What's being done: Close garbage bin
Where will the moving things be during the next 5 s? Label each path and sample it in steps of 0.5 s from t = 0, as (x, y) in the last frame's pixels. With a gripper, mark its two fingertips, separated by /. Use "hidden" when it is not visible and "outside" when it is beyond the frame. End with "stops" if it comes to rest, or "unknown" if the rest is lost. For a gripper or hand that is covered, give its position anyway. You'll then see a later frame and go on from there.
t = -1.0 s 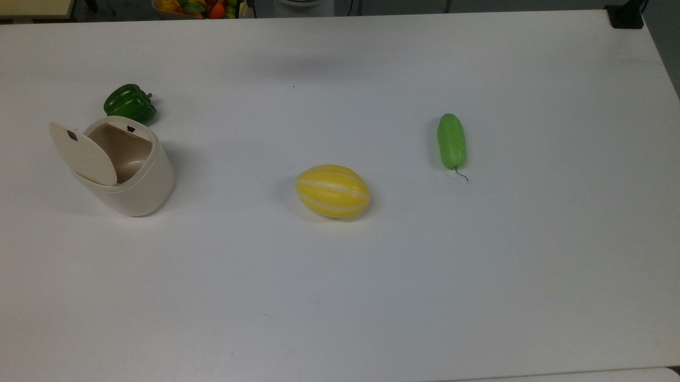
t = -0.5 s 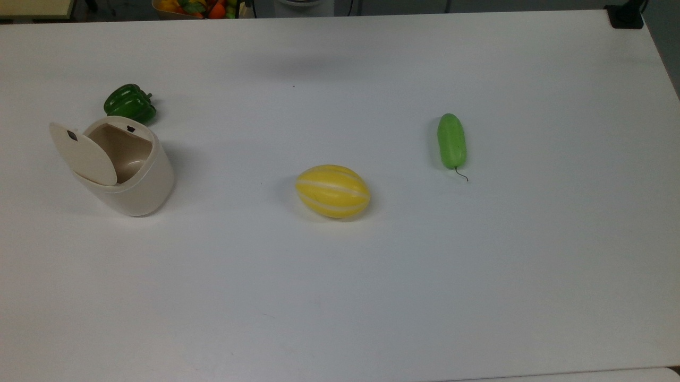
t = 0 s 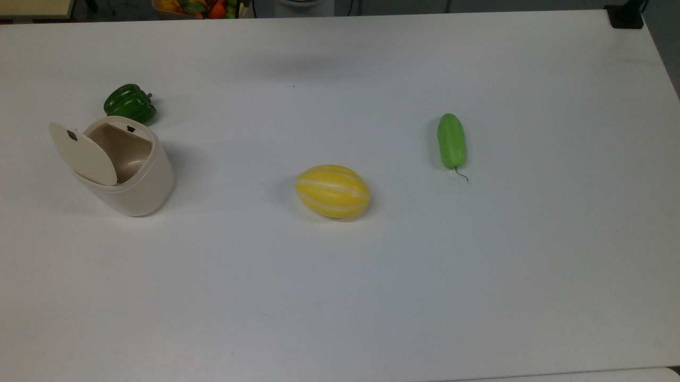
white garbage bin lid: (84, 155) (84, 155) (84, 155) (84, 155) (84, 155) (84, 155) (84, 155) (84, 155) (85, 153) (98, 148) (106, 149)
gripper: (193, 2)/(246, 8) (189, 2)/(241, 8) (189, 2)/(232, 7) (180, 7)/(196, 10) (126, 22)/(134, 24) (57, 30)/(64, 32) (7, 87)/(13, 90) (25, 125)/(30, 128) (63, 140)/(68, 143) (100, 136)/(103, 137) (126, 142)/(127, 143)

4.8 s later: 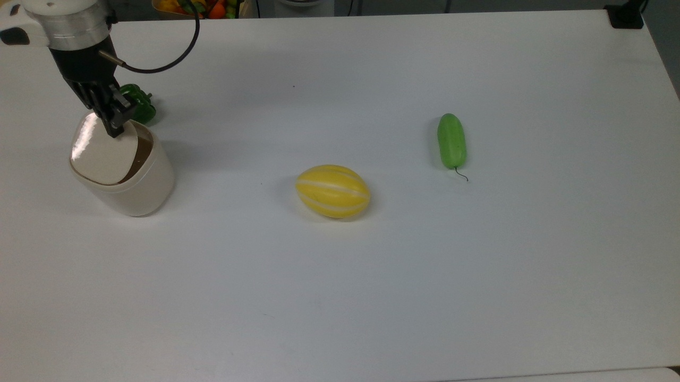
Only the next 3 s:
gripper: (118, 138)/(120, 139) (135, 147)/(136, 148) (138, 151)/(139, 151) (138, 147)/(139, 148) (158, 90)/(175, 96) (195, 43)/(243, 51) (203, 17)/(255, 21)

